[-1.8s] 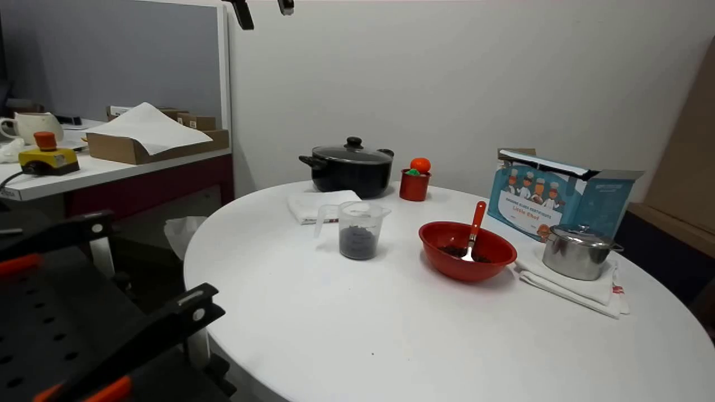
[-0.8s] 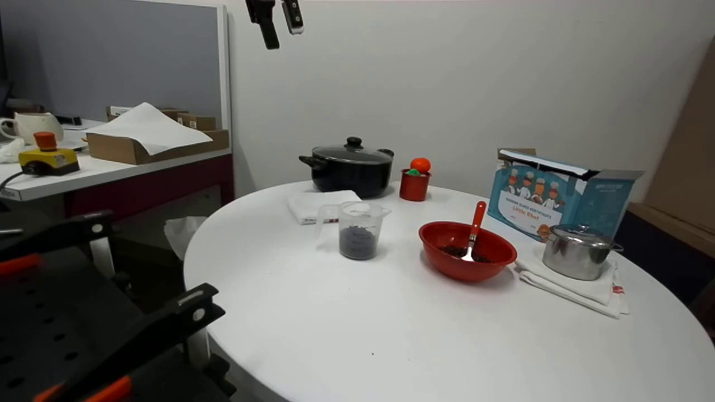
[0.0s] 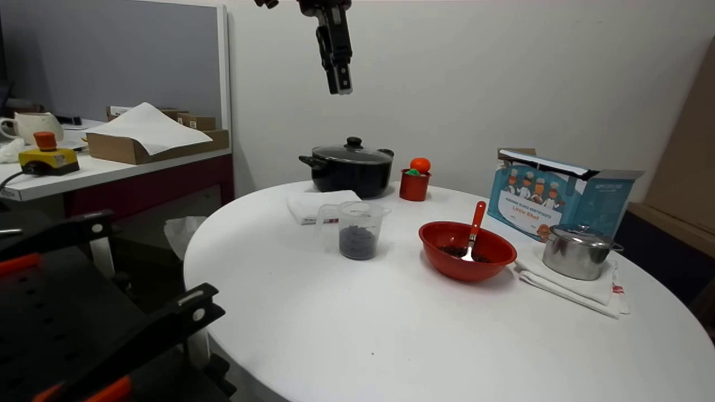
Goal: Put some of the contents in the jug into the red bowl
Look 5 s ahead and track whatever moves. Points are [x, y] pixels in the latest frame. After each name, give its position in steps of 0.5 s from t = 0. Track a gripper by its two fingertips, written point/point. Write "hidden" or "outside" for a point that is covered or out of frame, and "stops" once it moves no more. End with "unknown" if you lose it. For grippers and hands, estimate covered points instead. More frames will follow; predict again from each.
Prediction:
clear plastic measuring jug: [356, 229] [356, 229] [356, 229] [356, 229] [356, 229] [361, 230] [361, 229] [362, 221] [390, 198] [419, 185] [433, 173]
gripper: [346, 93]/[337, 93] [351, 150]/[344, 143] [332, 182]/[331, 171] [322, 203]/[325, 190] [322, 217]/[325, 202] [340, 217]/[339, 208] [339, 212]/[337, 207] [340, 205]/[338, 201] [375, 176]/[371, 171] [412, 157]/[408, 150] [433, 140]/[424, 136]

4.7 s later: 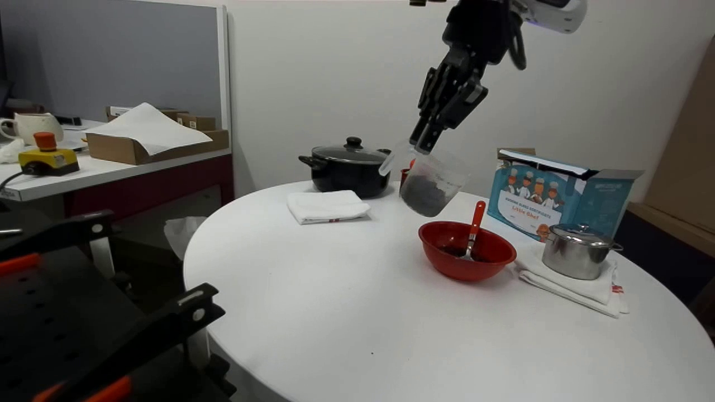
clear plastic measuring jug: [428, 183] [435, 169] [435, 178] [423, 185] [430, 169] [433, 170] [425, 170] [424, 184] [436, 186] [455, 172] [470, 157]
gripper: [422, 154]/[416, 148] [439, 132]/[429, 129] [443, 142]/[433, 139] [432, 161]/[423, 156] [449, 145]/[442, 139] [445, 152]/[444, 143] [434, 158]/[437, 148] [428, 182]/[433, 169] [437, 184]/[444, 170] [448, 168]/[457, 153] [463, 154]/[472, 140]

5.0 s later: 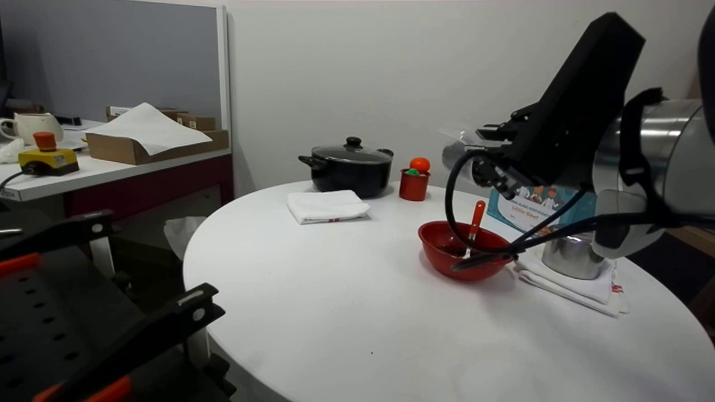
clear plastic measuring jug: [470, 157] [461, 154] [459, 157] [456, 157] [454, 157] [454, 158] [462, 165] [465, 171] [448, 168] [435, 168] [416, 156]
gripper: [463, 154]/[472, 140] [449, 148]/[459, 134] [446, 152]/[457, 139] [442, 151]/[454, 137] [442, 151]/[453, 138] [439, 155]/[451, 142] [449, 165]/[460, 151] [460, 170]/[469, 155] [444, 162]/[449, 147] [434, 153]/[433, 142] [413, 134]/[406, 127]

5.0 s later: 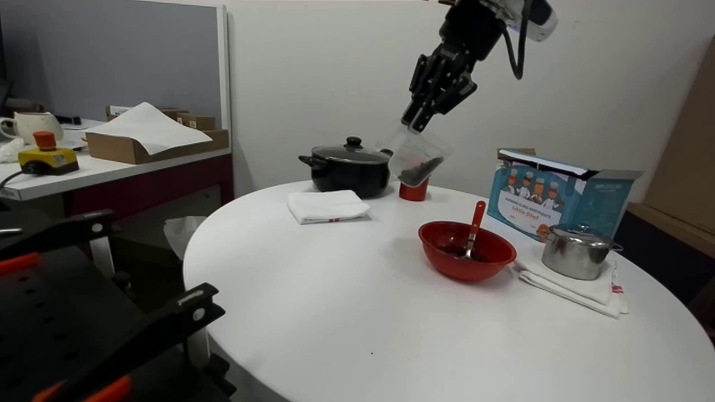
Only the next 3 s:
clear plastic measuring jug: [416, 156] [409, 155] [402, 163] [376, 188] [354, 217] [346, 230] [346, 230]
gripper: [413, 134]/[406, 127] [387, 120]/[375, 119] [402, 140]/[390, 142] [353, 170]/[344, 170] [332, 197]/[325, 195] [326, 218]/[313, 212] [332, 176]/[306, 168]

